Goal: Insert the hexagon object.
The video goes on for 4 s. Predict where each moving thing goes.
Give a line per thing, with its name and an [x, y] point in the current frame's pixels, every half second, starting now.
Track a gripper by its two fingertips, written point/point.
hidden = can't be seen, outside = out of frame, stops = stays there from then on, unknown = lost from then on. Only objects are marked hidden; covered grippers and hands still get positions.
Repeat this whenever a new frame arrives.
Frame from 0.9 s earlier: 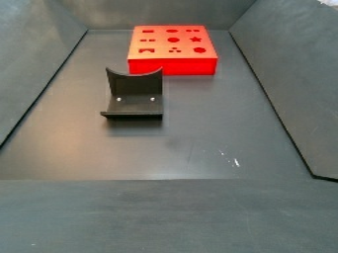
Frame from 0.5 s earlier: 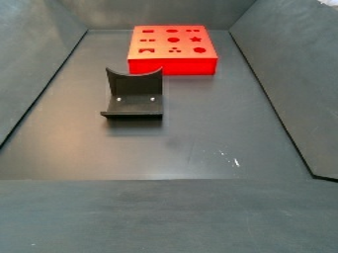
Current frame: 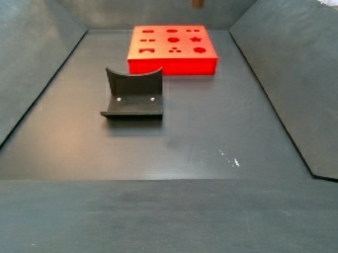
brown hexagon peg: [198, 3] [204, 10] [202, 18] [201, 23] [202, 29] [202, 30] [204, 33] [206, 36] [204, 43]
robot gripper: outside outside outside [194, 18]/[209, 19] [196, 23]/[210, 24] [196, 24]/[210, 25] [197, 27]/[212, 28] [200, 30]/[213, 32] [197, 38]/[211, 38]

